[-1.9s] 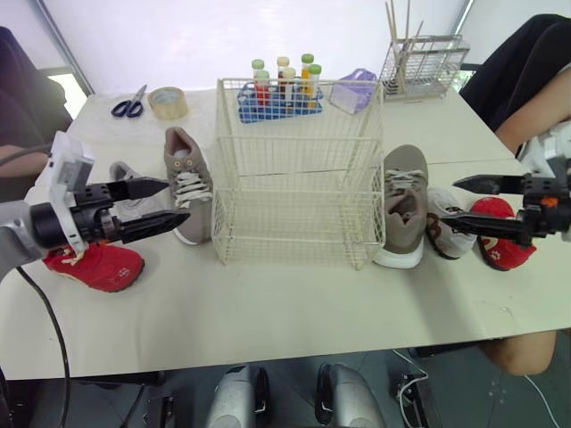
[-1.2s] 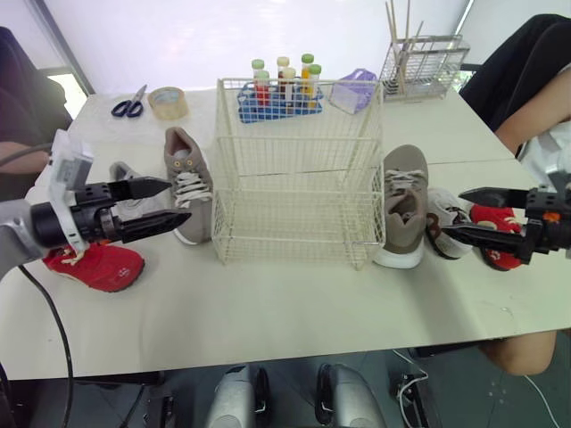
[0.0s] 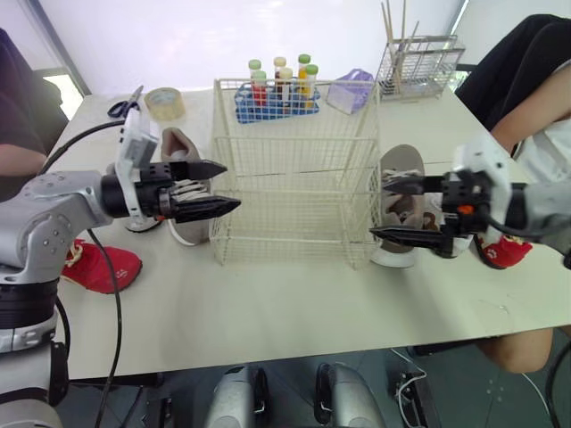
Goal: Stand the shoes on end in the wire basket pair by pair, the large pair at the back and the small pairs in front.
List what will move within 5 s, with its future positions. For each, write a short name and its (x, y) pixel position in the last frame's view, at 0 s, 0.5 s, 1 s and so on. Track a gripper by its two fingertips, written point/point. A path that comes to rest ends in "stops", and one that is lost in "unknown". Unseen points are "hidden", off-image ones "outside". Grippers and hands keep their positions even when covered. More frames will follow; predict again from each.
white wire basket: (296, 174) (292, 176) (292, 177) (292, 177) (292, 177) (292, 173) (291, 166) (291, 160) (274, 162) (269, 165) (279, 161)
left gripper: (227, 169)/(242, 202) (215, 167)/(234, 201) (213, 166)/(234, 200) (215, 165)/(235, 198) (214, 163)/(236, 197) (214, 161)/(236, 195) (214, 159)/(236, 193) stops
right gripper: (382, 186)/(368, 230) (352, 190)/(350, 237) (341, 177)/(336, 229) (333, 210)/(330, 259) (332, 238)/(330, 262) (336, 241)/(333, 249) (340, 229)/(337, 238) (344, 216)/(341, 226) (333, 215)/(330, 225) (328, 220)/(325, 229) (328, 222)/(324, 231)

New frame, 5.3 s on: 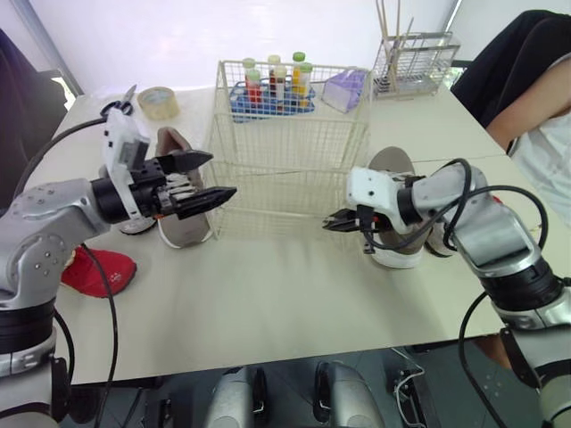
large gray sneaker: (394, 208) (393, 207) (391, 207) (394, 208) (399, 208) (398, 208) (395, 208) (392, 208) (388, 208) (421, 154) (408, 75)
left gripper: (213, 156)/(237, 189) (216, 153)/(240, 187) (214, 152)/(239, 186) (214, 157)/(238, 191) (231, 158)/(250, 191) (238, 158)/(256, 191) (242, 158)/(260, 191) (244, 157)/(262, 191) (239, 154)/(258, 188) (240, 151)/(260, 185) (237, 123)/(255, 150)
right gripper: (327, 218)/(322, 227) (336, 218)/(332, 227) (335, 221)/(330, 231) (339, 177)/(341, 219) (426, 162)/(390, 198) (434, 176)/(395, 203) (417, 196)/(387, 214) (402, 213)/(383, 224) (401, 215)/(392, 224) (442, 163)/(435, 173) (458, 62)/(446, 78)

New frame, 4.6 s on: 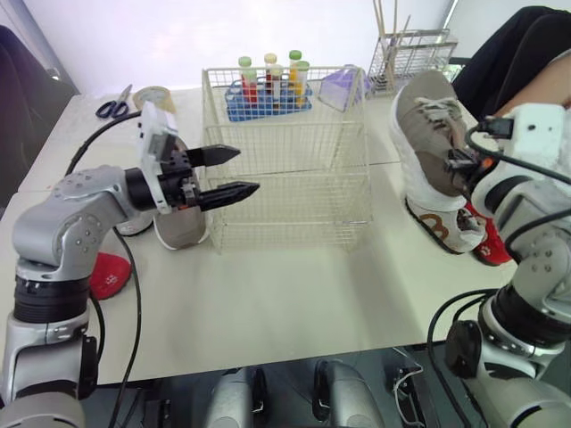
large gray sneaker: (430, 141) (403, 59) (321, 76) (296, 71) (271, 93) (262, 122) (263, 124) (269, 93) (276, 73) (282, 72) (296, 71)
left gripper: (241, 151)/(260, 185) (236, 116)/(254, 141) (207, 101)/(215, 109) (184, 111)/(192, 115) (170, 108)/(178, 107) (183, 127)/(194, 121) (193, 143)/(206, 137) (195, 124)/(207, 118) (204, 115)/(215, 108) (217, 121)/(227, 112) (232, 126)/(243, 118)
right gripper: (452, 150)/(445, 160) (459, 40)/(447, 57) (397, 53)/(391, 76) (377, 43)/(371, 67) (350, 61)/(346, 84) (332, 91)/(331, 111) (330, 76)/(331, 116) (415, 37)/(412, 61) (440, 27)/(432, 27) (385, 40)/(378, 33) (330, 59)/(322, 47)

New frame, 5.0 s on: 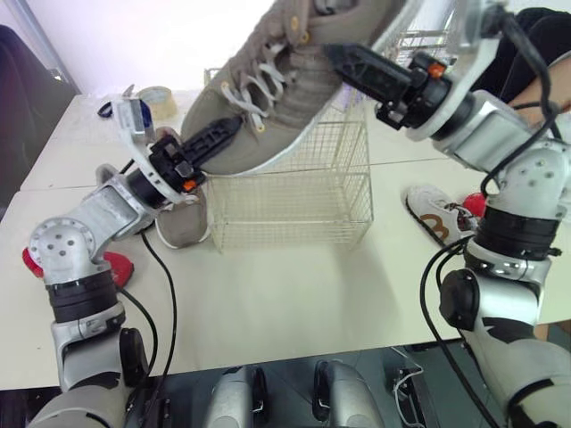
white wire basket: (288, 159) (288, 159) (288, 159) (286, 158) (286, 158) (291, 160) (292, 163) (294, 165) (295, 164) (295, 163) (300, 163)
large gray sneaker: (296, 71) (302, 74) (313, 68) (336, 38) (352, 32) (337, 57) (334, 78) (331, 96) (333, 99) (342, 98) (350, 98)
left gripper: (232, 126)/(243, 118) (235, 128)/(246, 119) (230, 127)/(242, 123) (207, 134)/(219, 136) (196, 140)/(211, 147) (200, 137)/(217, 144) (205, 140)/(224, 145) (211, 140)/(231, 145) (217, 134)/(238, 138) (223, 129)/(243, 133) (159, 83)/(174, 85)
right gripper: (330, 59)/(322, 47) (324, 57)/(317, 46) (326, 49)/(319, 41) (346, 18)/(339, 17) (349, 9)/(344, 17) (335, 52)/(329, 61) (330, 80)/(324, 90) (327, 98)/(321, 115) (336, 70)/(328, 125) (401, 15)/(386, 76) (373, 60)/(365, 121)

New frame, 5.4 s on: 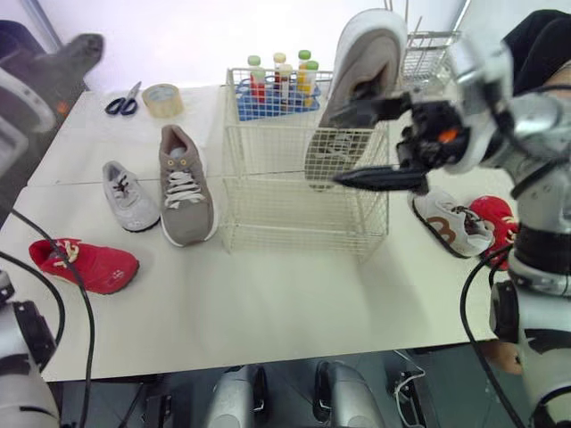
large gray sneaker: (186, 186) (185, 185) (180, 185) (179, 185) (170, 186) (130, 55) (175, 16) (243, 8) (269, 21) (267, 50) (266, 78)
left gripper: (94, 37)/(103, 38) (134, 99)/(139, 110) (153, 133)/(172, 141) (146, 143)/(173, 151) (149, 151)/(163, 160) outside outside outside outside outside (231, 55)/(246, 62)
right gripper: (329, 117)/(331, 179) (318, 128)/(315, 191) (321, 124)/(315, 186) (326, 121)/(319, 184) (330, 121)/(322, 182) (329, 122)/(322, 182) (331, 127)/(322, 186) (335, 133)/(323, 191) (338, 135)/(324, 194) (340, 135)/(326, 194) (343, 135)/(328, 194)

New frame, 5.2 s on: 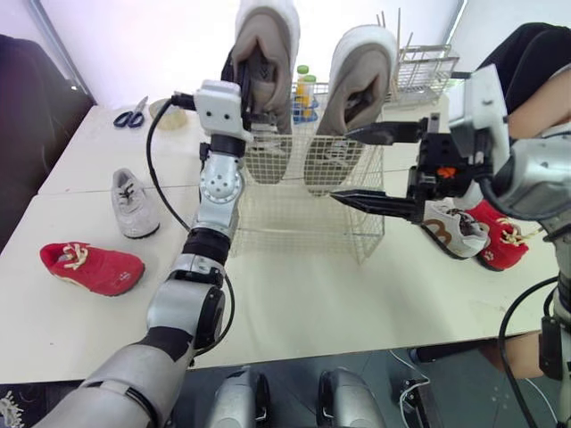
large gray sneaker: (265, 89) (268, 100) (269, 102) (269, 99) stops
left gripper: (231, 55)/(246, 62) (209, 87)/(248, 92) (193, 90)/(244, 103) (195, 112)/(229, 134) (247, 164)/(259, 197) (252, 169)/(266, 201) (257, 171)/(275, 205) (257, 171)/(275, 205) (259, 169)/(278, 203) (261, 167)/(281, 201) (262, 165)/(284, 200)
right gripper: (344, 135)/(329, 194) (340, 133)/(327, 193) (344, 130)/(331, 188) (402, 113)/(377, 160) (492, 180)/(452, 200) (498, 218)/(459, 231) (477, 226)/(444, 243) (480, 207)/(445, 226) (481, 211)/(447, 229) (483, 216)/(448, 232) (484, 219)/(450, 234)

